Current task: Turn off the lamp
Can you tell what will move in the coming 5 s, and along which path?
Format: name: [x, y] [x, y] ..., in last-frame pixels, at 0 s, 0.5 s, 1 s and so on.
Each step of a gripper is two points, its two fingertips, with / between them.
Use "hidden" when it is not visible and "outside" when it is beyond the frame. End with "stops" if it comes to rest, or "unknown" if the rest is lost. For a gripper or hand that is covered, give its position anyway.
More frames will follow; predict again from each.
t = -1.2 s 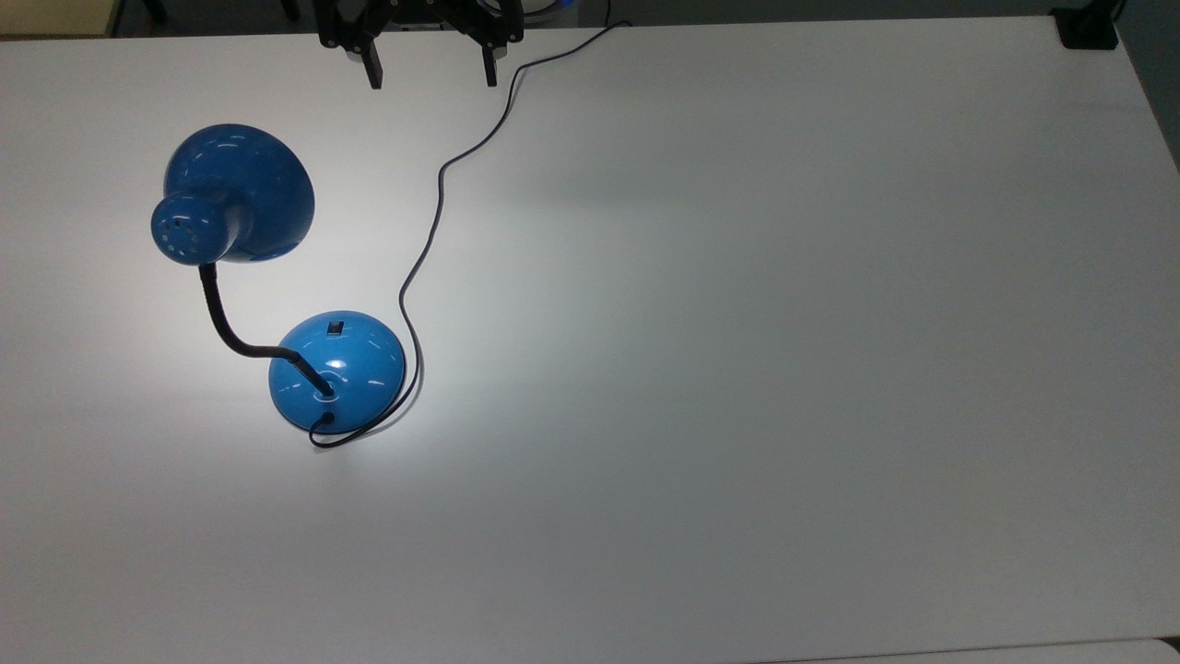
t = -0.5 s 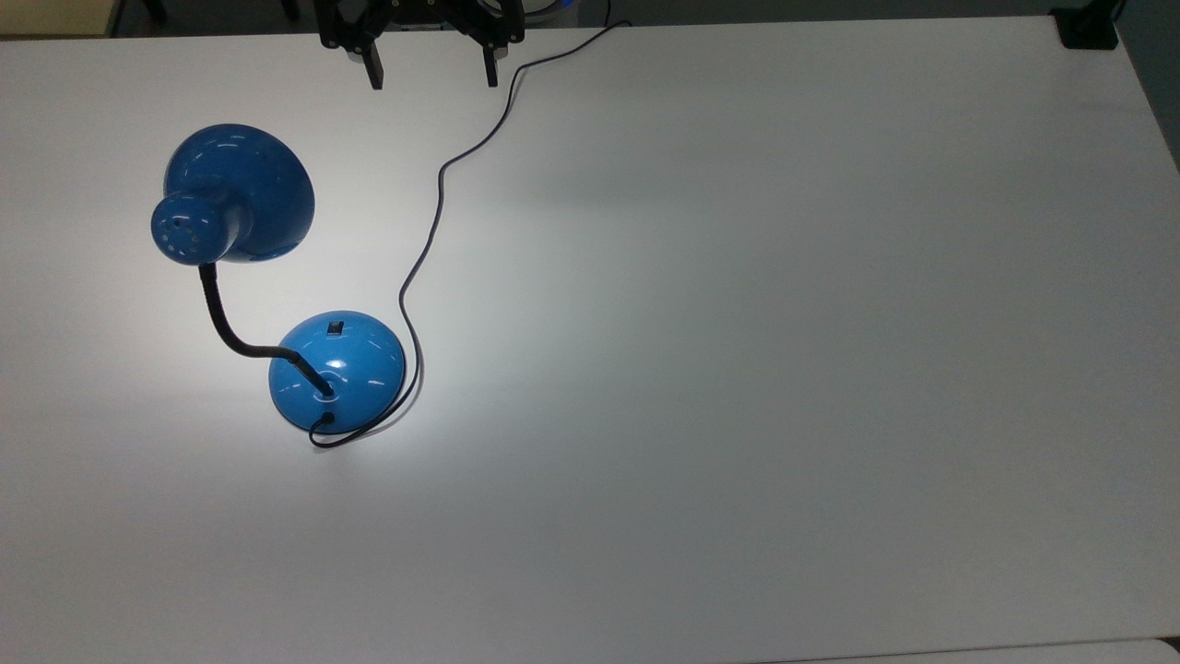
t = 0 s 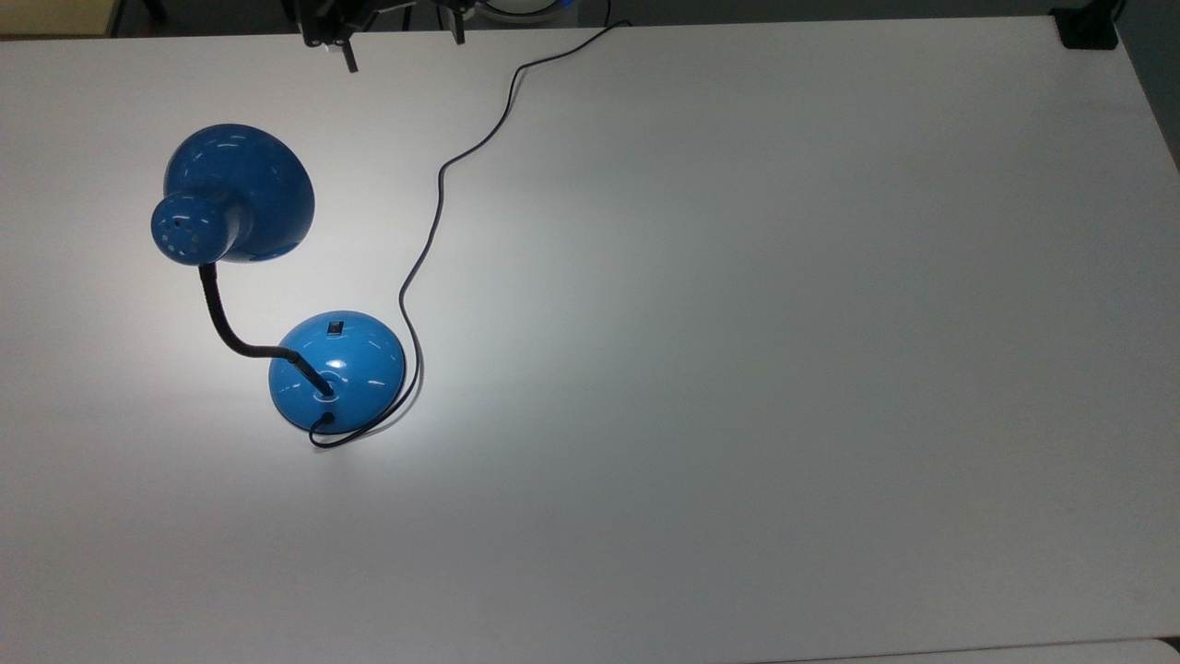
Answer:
gripper: [356, 61]/[452, 37] [330, 89]/[373, 76] [358, 194]/[358, 194] [362, 258]/[363, 258] [350, 294]/[350, 294] [327, 320]/[328, 320] stops

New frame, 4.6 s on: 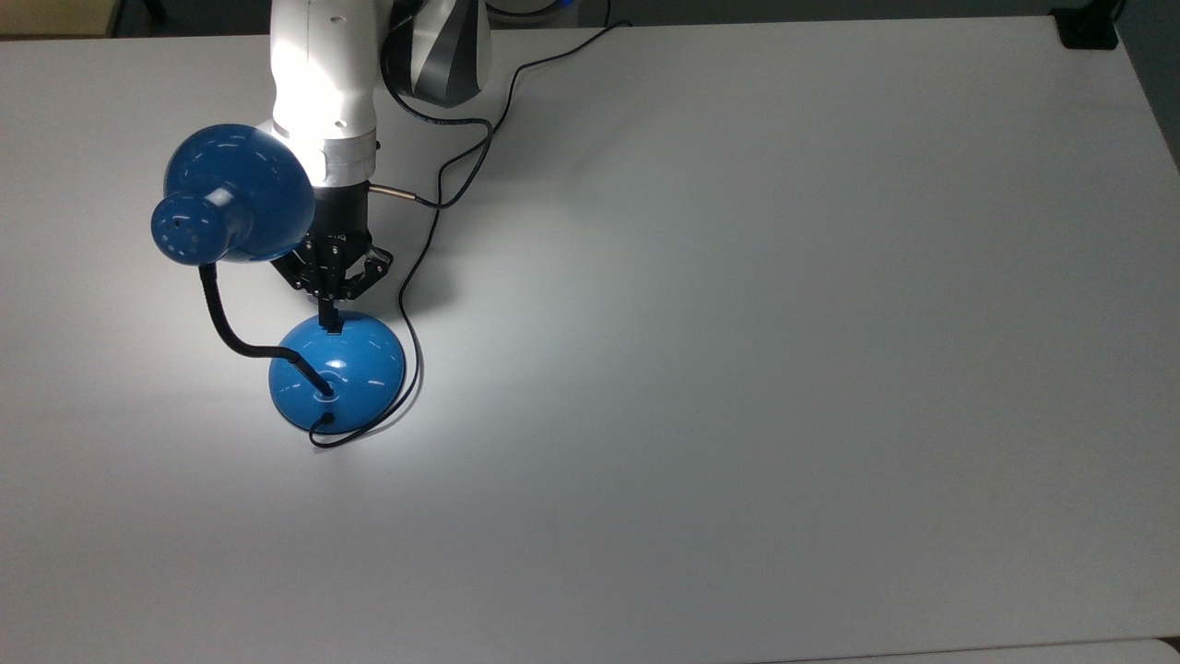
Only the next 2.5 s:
gripper: [329, 326]/[329, 326] [331, 326]/[332, 326] [340, 278]/[341, 278] [300, 161]/[351, 165] [326, 80]/[423, 78] [373, 69]/[475, 62]

